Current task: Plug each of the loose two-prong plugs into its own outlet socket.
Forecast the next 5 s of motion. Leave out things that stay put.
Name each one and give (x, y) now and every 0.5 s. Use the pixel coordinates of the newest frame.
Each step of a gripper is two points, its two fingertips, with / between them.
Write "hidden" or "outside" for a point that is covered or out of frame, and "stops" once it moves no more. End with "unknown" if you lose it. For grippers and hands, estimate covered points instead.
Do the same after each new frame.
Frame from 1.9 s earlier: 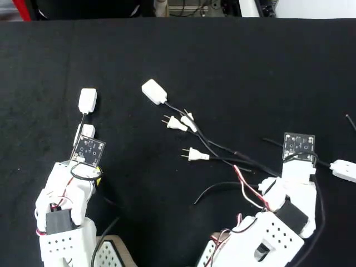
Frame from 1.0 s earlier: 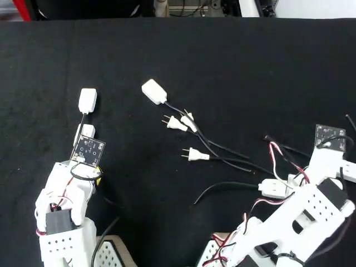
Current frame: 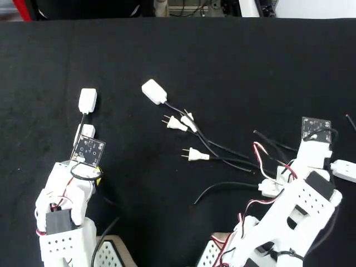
white outlet socket: (273, 188) (273, 188) (280, 190) (290, 191) (303, 193) (335, 192) (350, 192) (351, 192) (352, 191) hidden (352, 191)
right gripper: (287, 180)/(294, 180) (287, 183)/(294, 183) (293, 185)/(300, 185) (301, 187)/(308, 187) (315, 188)/(321, 188) outside outside outside outside outside (240, 142)/(251, 143)

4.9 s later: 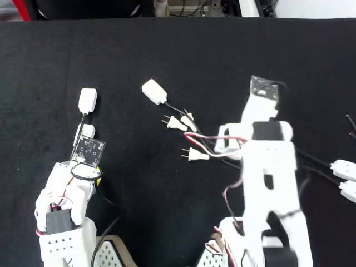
white two-prong plug: (197, 155) (197, 155) (195, 163) (195, 170) (195, 171) (195, 165) (195, 160) (195, 158) (194, 159) (191, 168) (196, 170)
white two-prong plug: (189, 121) (189, 121) (189, 121) (189, 121) (189, 121) (189, 121) (189, 121) (189, 121) (189, 121) (193, 114) hidden
right gripper: (248, 142)/(257, 142) (212, 141)/(226, 147) (209, 147)/(221, 154) (214, 147)/(229, 151) (213, 157)/(226, 160) (214, 149)/(226, 150) (214, 142)/(227, 140) (212, 141)/(224, 139) (216, 148)/(225, 147) (219, 149)/(225, 149) (214, 140)/(219, 139)

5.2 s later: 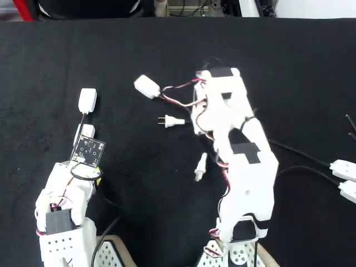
white two-prong plug: (201, 167) (208, 173) (208, 173) (208, 173) (208, 173) (205, 166) (205, 166) (205, 166) (205, 165) (204, 164) hidden
right gripper: (211, 135)/(216, 133) (209, 133)/(216, 131) (208, 142)/(220, 140) (207, 153)/(220, 150) (200, 160)/(213, 157) (201, 152)/(209, 150) (202, 146)/(209, 145) (202, 144)/(209, 142) (202, 145)/(209, 143) (204, 145)/(211, 143) (212, 147)/(219, 144)

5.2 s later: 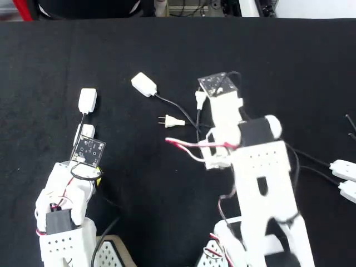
white two-prong plug: hidden (192, 147) hidden hidden hidden hidden hidden (151, 142) (146, 148) (146, 153) (155, 159)
left gripper: (99, 169)/(93, 167) (99, 169)/(93, 167) (99, 169)/(93, 167) (99, 169)/(93, 167) (99, 169)/(93, 168) (99, 170)/(93, 168) (101, 172)/(95, 170) (119, 171)/(113, 168) (142, 166)/(136, 163) (141, 164)/(136, 162) (138, 170)/(132, 167)
right gripper: (215, 147)/(221, 145) (191, 150)/(197, 145) (179, 162)/(186, 157) (174, 165)/(181, 160) (174, 161)/(181, 157) (174, 158)/(181, 153) (163, 144)/(170, 140) (144, 139)/(154, 135) (139, 146)/(149, 141) (141, 153)/(150, 147) (150, 160)/(158, 155)

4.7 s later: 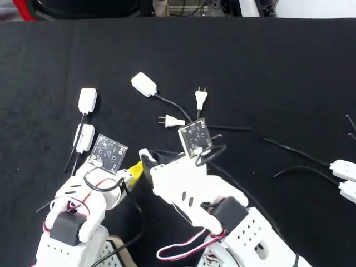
white two-prong plug: (146, 155) (161, 162) hidden hidden hidden hidden hidden hidden (176, 170) (175, 168) (174, 168)
left gripper: (141, 162)/(136, 161) (136, 175)/(130, 171) (106, 179)/(101, 176) (104, 181)/(99, 178) (103, 182)/(97, 180) stops
right gripper: (141, 156)/(150, 150) (156, 164)/(164, 159) (174, 165)/(181, 160) (174, 165)/(182, 161) (175, 166)/(183, 161) (176, 167)/(184, 162) (176, 167)/(184, 162) (175, 165)/(185, 161) (173, 161)/(188, 160) (171, 159)/(186, 160) (170, 160)/(183, 160)

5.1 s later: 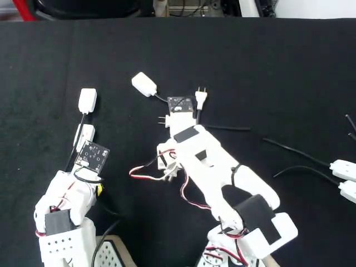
white two-prong plug: (174, 168) (175, 171) (165, 165) (154, 155) (149, 158) (144, 177) (143, 193) (144, 193) (141, 194) (136, 195) (131, 194)
left gripper: (101, 184)/(95, 181) (101, 184)/(95, 181) (105, 181)/(100, 179) (126, 174)/(120, 172) (146, 162)/(140, 160) (129, 161)/(123, 159) (104, 175)/(98, 173) (91, 180)/(85, 179) stops
right gripper: (170, 160)/(183, 160) (172, 164)/(181, 163) (162, 160)/(170, 159) (150, 152)/(159, 149) (149, 151)/(156, 148) (150, 161)/(154, 158) (154, 164)/(158, 161) (156, 172)/(161, 168) (150, 187)/(156, 183) (144, 194)/(150, 189) (141, 195)/(148, 189)

